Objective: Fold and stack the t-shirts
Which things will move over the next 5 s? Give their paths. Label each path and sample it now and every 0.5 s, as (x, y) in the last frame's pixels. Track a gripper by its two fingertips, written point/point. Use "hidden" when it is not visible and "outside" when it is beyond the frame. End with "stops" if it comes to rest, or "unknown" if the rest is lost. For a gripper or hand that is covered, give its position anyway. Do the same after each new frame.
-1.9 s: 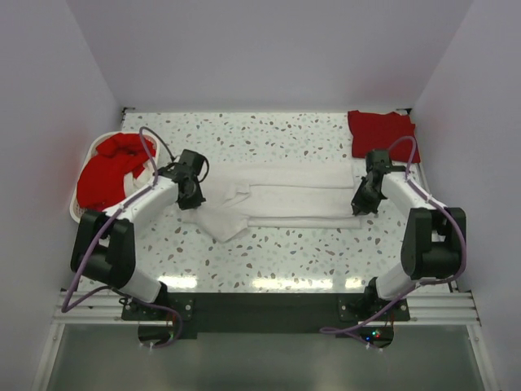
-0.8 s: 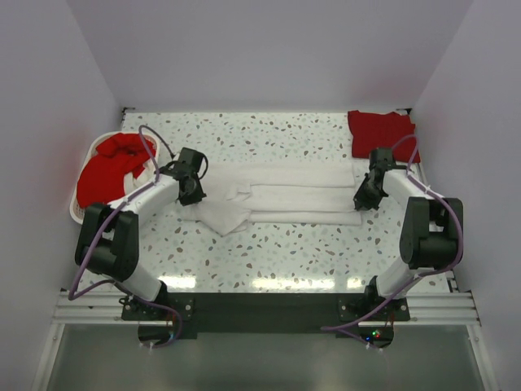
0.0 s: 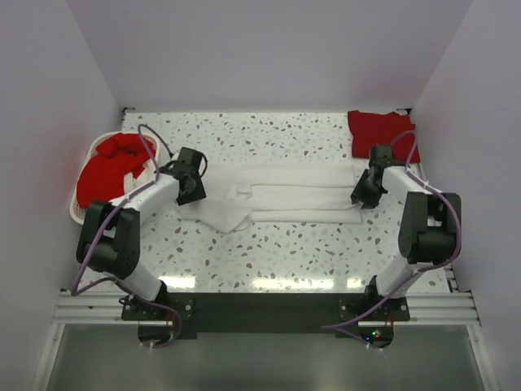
robot's left gripper: (189, 201)/(199, 197) (191, 210)/(211, 205) (206, 230)/(224, 225) (217, 229)/(223, 226) (227, 203)/(227, 203) (222, 177)/(224, 176) (202, 174)/(223, 167) (174, 193)/(201, 188) (174, 196)/(201, 192) stops
robot's right gripper: (354, 202)/(362, 207) (339, 192)/(364, 201) (323, 212)/(347, 218) (322, 214)/(346, 219) (322, 215)/(346, 219) (316, 214)/(339, 217) (302, 211)/(316, 211) (302, 204)/(310, 204) (301, 193)/(308, 193) (299, 204)/(306, 204) (306, 195)/(313, 195)

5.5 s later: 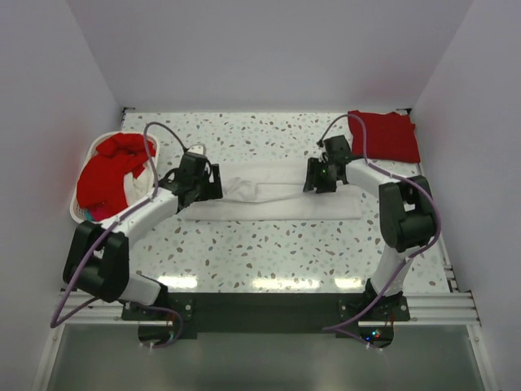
robot's left gripper: (195, 194)/(219, 192) (209, 189)/(226, 183) (216, 188)/(226, 183) (223, 180)/(224, 180) (218, 174)/(219, 174) (219, 175)/(220, 175) (218, 176)/(219, 176) (216, 173)/(217, 172) (213, 176)/(214, 176) stops
robot's right gripper: (304, 190)/(316, 191) (291, 192)/(305, 191) (290, 198)/(304, 197) (283, 198)/(297, 197) (265, 190)/(275, 189) (251, 189)/(259, 191) (244, 185)/(250, 188) (243, 181)/(249, 183) (248, 181)/(252, 181) (250, 181)/(255, 181) (255, 173)/(264, 172)

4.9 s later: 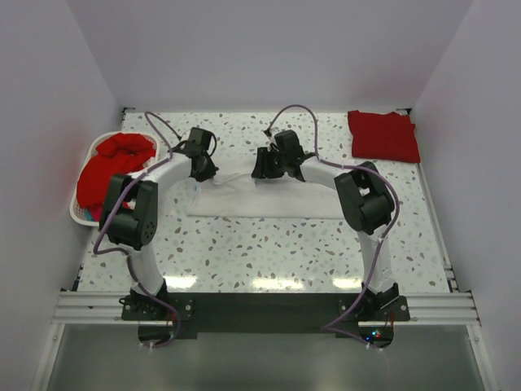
white t-shirt: (272, 189) (272, 189) (272, 189) (271, 189) (270, 189) (269, 189) (268, 190) (268, 191) (267, 200) (267, 211) (267, 217)
robot's left gripper: (210, 176)/(211, 176) (213, 167)/(215, 166) (209, 168)/(220, 162) (197, 190)/(209, 185) (197, 205)/(202, 203) (194, 213)/(199, 211) (186, 214)/(199, 209) (197, 195)/(214, 188) (206, 197)/(221, 192) (216, 170)/(237, 168) (192, 130)/(220, 125)
robot's right gripper: (253, 175)/(261, 175) (254, 169)/(264, 168) (244, 176)/(250, 176) (253, 177)/(260, 176) (221, 176)/(225, 174) (220, 174)/(226, 174) (264, 161)/(275, 163) (306, 190)/(320, 191) (307, 210)/(322, 211) (270, 267)/(285, 263) (247, 226)/(261, 221)

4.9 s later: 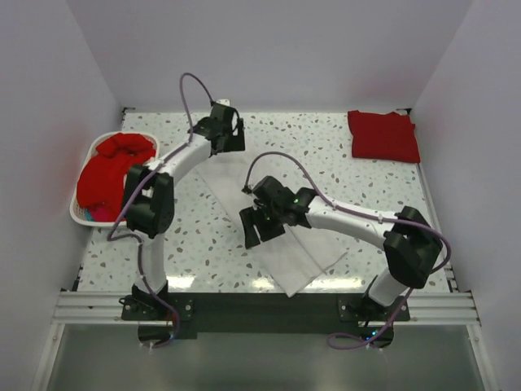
white t-shirt: (266, 218) (269, 213) (273, 206) (289, 189) (293, 185) stops
robot's left gripper: (213, 147)/(238, 146) (158, 158)/(188, 151) (169, 193)/(197, 189) (191, 205)/(218, 202) (220, 229)/(244, 229) (232, 245)/(254, 246) (240, 247)/(260, 249) (244, 246)/(261, 247) (250, 247)/(252, 247) (255, 247)/(255, 247) (246, 243)/(261, 243)
robot's right gripper: (247, 245)/(262, 239) (231, 198)/(243, 195) (226, 172)/(238, 172) (265, 137)/(279, 142) (300, 177)/(320, 180) (322, 247)/(335, 249) (322, 252)/(332, 255) (323, 249)/(333, 252) (326, 251)/(327, 252) stops

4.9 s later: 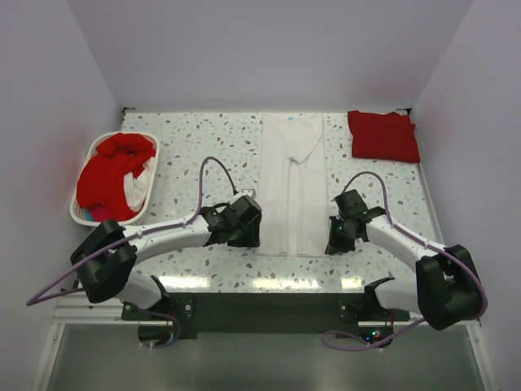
white t-shirt: (293, 185) (290, 191) (287, 196) (278, 215) (277, 202) (277, 197) stops
robot's left gripper: (245, 242)/(259, 243) (250, 247)/(262, 248) (258, 249)/(258, 249) (235, 284)/(235, 284) (241, 233)/(241, 233) (239, 208)/(239, 208) (243, 198)/(243, 198) (236, 197)/(245, 197) (252, 213)/(259, 213) (247, 227)/(254, 228) (244, 231)/(250, 231)
robot's right gripper: (326, 252)/(327, 252) (326, 252)/(327, 252) (327, 253)/(327, 253) (318, 280)/(318, 280) (316, 233)/(317, 233) (315, 207)/(316, 207) (316, 201)/(316, 201) (311, 200)/(317, 200) (294, 202)/(298, 202) (290, 212)/(292, 211) (285, 168)/(289, 168)

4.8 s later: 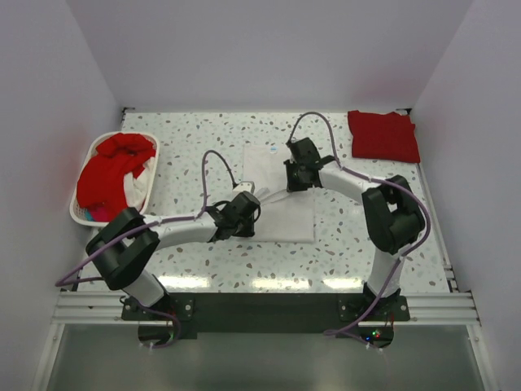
robot's left gripper: (246, 229)/(252, 229) (243, 232)/(249, 233) (243, 233)/(249, 233) (240, 236)/(247, 236) (234, 214)/(247, 213) (241, 201)/(248, 200) (240, 196)/(249, 195) (239, 237)/(248, 237) (225, 242)/(242, 240) (226, 242)/(244, 243) (225, 244)/(243, 246)
robot's right gripper: (288, 189)/(291, 189) (268, 195)/(272, 194) (257, 214)/(260, 214) (253, 185)/(257, 185) (275, 183)/(281, 184) (290, 193)/(295, 197) (292, 192)/(298, 195) (289, 239)/(295, 242) (300, 231)/(313, 233) (308, 248)/(323, 249) (305, 251)/(319, 251)

